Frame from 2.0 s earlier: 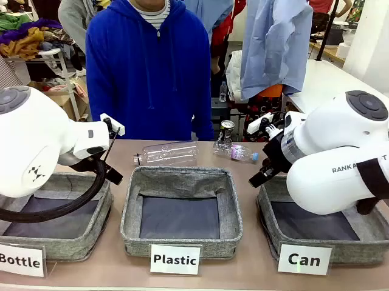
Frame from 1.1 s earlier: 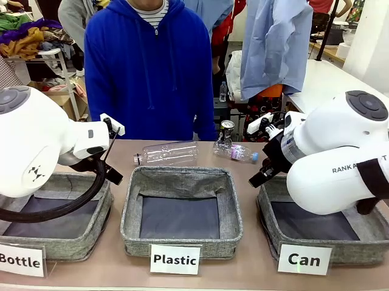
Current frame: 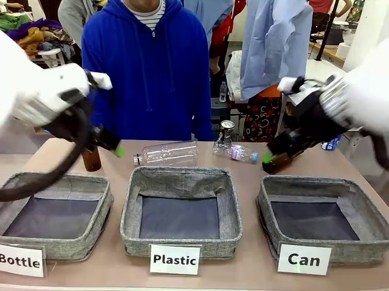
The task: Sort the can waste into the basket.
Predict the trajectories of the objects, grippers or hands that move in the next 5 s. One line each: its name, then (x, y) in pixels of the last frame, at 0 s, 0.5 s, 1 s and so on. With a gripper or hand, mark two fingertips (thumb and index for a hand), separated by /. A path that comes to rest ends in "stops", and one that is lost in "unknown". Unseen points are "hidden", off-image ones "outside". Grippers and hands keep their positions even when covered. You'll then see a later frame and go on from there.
large clear plastic bottle: (167, 154) (167, 154) (167, 154) (167, 154) (167, 154) (167, 154) (167, 154) (167, 139) (174, 158) (182, 187) (180, 209)
hand on the right: outside outside outside (191, 139)/(196, 144) (180, 118)/(181, 122) (163, 131)/(167, 138) (167, 147)/(167, 153) (168, 133)/(166, 142) (174, 151)/(172, 162) (182, 179)/(180, 191) (184, 179)/(181, 191)
robot's left gripper: (122, 156)/(97, 149) (24, 115)/(27, 135) outside/(4, 147) outside/(11, 146) stops
robot's right gripper: (286, 154)/(263, 158) (353, 149)/(344, 128) (378, 171)/(381, 141) (378, 173)/(379, 143) (382, 162)/(380, 137) (386, 143)/(375, 143) (386, 133)/(371, 140) (381, 132)/(367, 138) (363, 138)/(352, 144) (348, 139)/(337, 145) (339, 133)/(328, 138)

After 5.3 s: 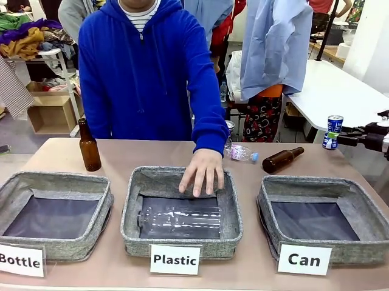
blue can: (332, 133) (334, 133) (336, 133) (336, 134) (337, 132) (341, 128) (348, 133) (360, 151) (373, 169) (362, 184) (335, 198)
brown glass bottle: (282, 160) (282, 160) (282, 160) (282, 160) (282, 160) (282, 160) (282, 160) (282, 160) (282, 160) (280, 154) (277, 145)
hand on the right: (185, 179)/(181, 192) (162, 107)/(158, 109) (174, 125)/(176, 128) outside outside outside outside outside (267, 152)/(296, 162) (268, 146)/(293, 157) (268, 138)/(289, 148)
robot's right gripper: (340, 130)/(328, 135) (343, 130)/(330, 134) (350, 130)/(337, 134) (344, 127)/(329, 131) (331, 123)/(328, 124) (330, 124)/(329, 124) (342, 106)/(341, 106) (357, 124)/(357, 124) (354, 179)/(357, 183) (349, 172)/(358, 183) (350, 161)/(368, 183)

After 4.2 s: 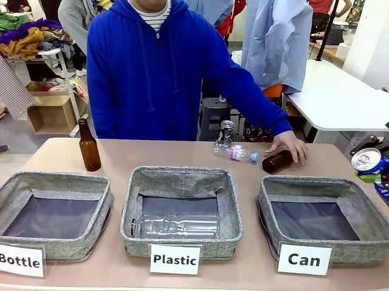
blue can: (378, 176) (351, 190) (324, 203) (317, 205) stops
brown glass bottle: (282, 160) (279, 150) (276, 141) (227, 130) (167, 120) (153, 118) (118, 106) (82, 111) (37, 181) (17, 212) (29, 213)
hand on the left: outside outside outside outside (157, 108)/(156, 123) (146, 116)/(148, 132) (112, 102)/(110, 119) (78, 104)/(70, 122) (48, 170)/(24, 183) (33, 199)/(3, 211) (24, 172)/(1, 181)
hand on the right: (267, 152)/(296, 162) (268, 143)/(292, 153) (268, 134)/(287, 144) (221, 125)/(230, 135) (161, 115)/(159, 126) (151, 115)/(150, 126) (164, 125)/(167, 134) (173, 134)/(181, 141) outside outside outside
robot's left gripper: outside/(8, 146) outside/(8, 146) outside/(8, 146) outside/(8, 146) outside/(8, 146) outside/(8, 146) outside/(8, 146) outside outside outside outside
robot's right gripper: (348, 172)/(365, 190) (349, 162)/(370, 186) (350, 155)/(368, 176) (343, 135)/(354, 132) (356, 131)/(360, 109) stops

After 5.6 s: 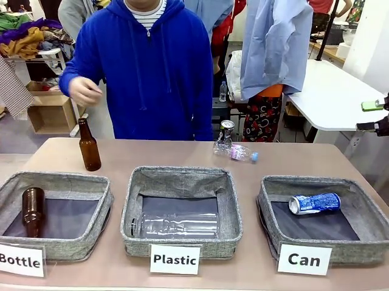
black can: (226, 135) (226, 135) (226, 135) (226, 135) (226, 135) (226, 135) (226, 135) (225, 135) (225, 136) (234, 134) (251, 130)
brown glass bottle: (89, 146) (89, 146) (89, 146) (89, 146) (89, 146) (89, 146) (89, 146) (89, 146) (89, 146) (85, 158) (79, 179)
hand on the left: (101, 93)/(97, 101) outside outside outside outside (118, 102)/(115, 109) (103, 120)/(87, 127) (103, 140)/(79, 144) (100, 147)/(82, 147) (95, 160)/(78, 161) (89, 178)/(69, 184)
robot's left gripper: outside (29, 153)/(36, 176) (74, 168)/(80, 190) (74, 170)/(80, 192) (74, 171)/(80, 192) (74, 170)/(80, 192) (74, 170)/(80, 192) (74, 170)/(80, 192) (74, 171)/(80, 192) (65, 162)/(72, 184) outside
robot's right gripper: (355, 128)/(361, 108) (355, 107)/(356, 93) (288, 119)/(281, 118) (288, 119)/(281, 118) (265, 134)/(257, 141) (246, 126)/(236, 135) (234, 127)/(223, 136) (230, 128)/(219, 136) (223, 130)/(219, 132) (223, 126)/(219, 128) (239, 108)/(235, 111)

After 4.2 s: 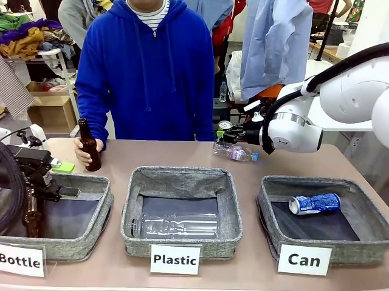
black can: (224, 136) (241, 132) (258, 128) (274, 124) (278, 124) (280, 130) (284, 156) (289, 186) (293, 216) (300, 223) (300, 223)
brown glass bottle: (89, 146) (83, 167) (76, 187) (69, 207) (61, 214) (59, 215) (61, 214) (62, 214) stops
hand on the left: (99, 149)/(83, 147) (93, 167)/(75, 170) (87, 186)/(66, 193) (80, 204)/(57, 216) (74, 204)/(49, 215) (88, 140)/(78, 144) outside outside outside outside outside
robot's left gripper: (74, 171)/(80, 192) (22, 134)/(37, 158) outside outside outside outside outside outside outside/(6, 150) outside outside
robot's right gripper: (223, 130)/(219, 132) (226, 117)/(221, 120) (257, 109)/(254, 112) (265, 111)/(263, 114) (265, 111)/(263, 114) (274, 124)/(273, 128) (304, 169)/(308, 177) (313, 169)/(327, 189) (316, 174)/(329, 192) (311, 164)/(323, 184) (296, 140)/(291, 137)

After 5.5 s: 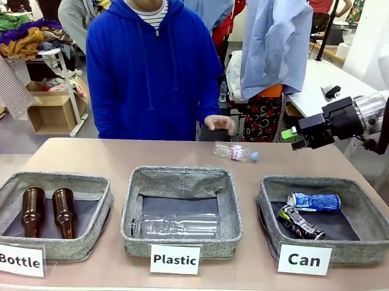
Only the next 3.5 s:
small plastic bottle with blue cap: (235, 152) (234, 152) (227, 151) (215, 148) (207, 169) (199, 195) (196, 204) (193, 202)
hand on the right: (212, 129)/(230, 132) (223, 150)/(243, 144) (219, 155)/(240, 152) (207, 149)/(227, 156) (200, 150)/(219, 156) (195, 153)/(213, 156) (215, 138)/(224, 139) outside

